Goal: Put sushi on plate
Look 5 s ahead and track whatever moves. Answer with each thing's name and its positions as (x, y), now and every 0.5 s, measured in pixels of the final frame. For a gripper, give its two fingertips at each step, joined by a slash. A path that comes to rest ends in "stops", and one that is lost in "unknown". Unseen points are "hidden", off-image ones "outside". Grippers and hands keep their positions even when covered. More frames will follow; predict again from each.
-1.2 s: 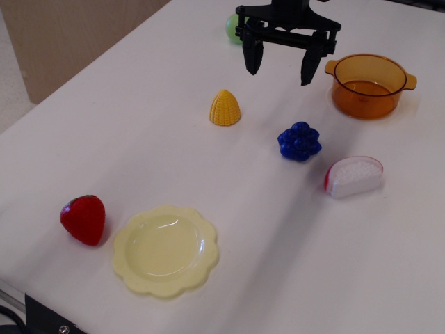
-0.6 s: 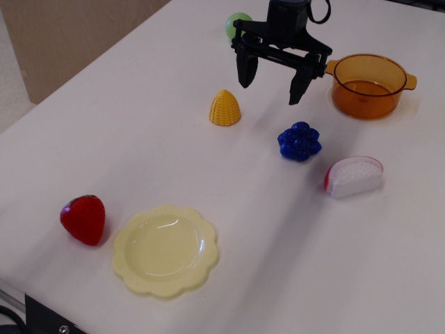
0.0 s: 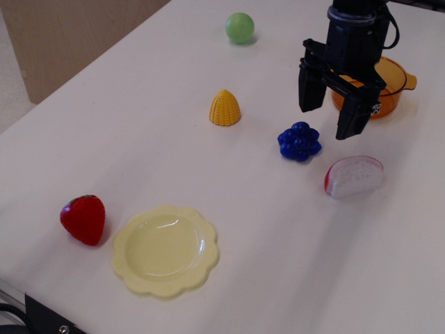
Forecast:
red and white toy sushi: (354, 177) (354, 177) (354, 177) (354, 177) (350, 173) (302, 180) (229, 197) (168, 214) (155, 228) (156, 237) (156, 239)
black robot gripper: (306, 111)/(341, 138) (322, 130)/(355, 163) (338, 149)/(369, 188) (334, 157)/(365, 194) (330, 160)/(357, 191) (287, 169)/(311, 194) (215, 188)/(241, 212) (153, 206)/(183, 228) (140, 218)/(171, 242) (139, 204)/(180, 235) (145, 163)/(192, 192)

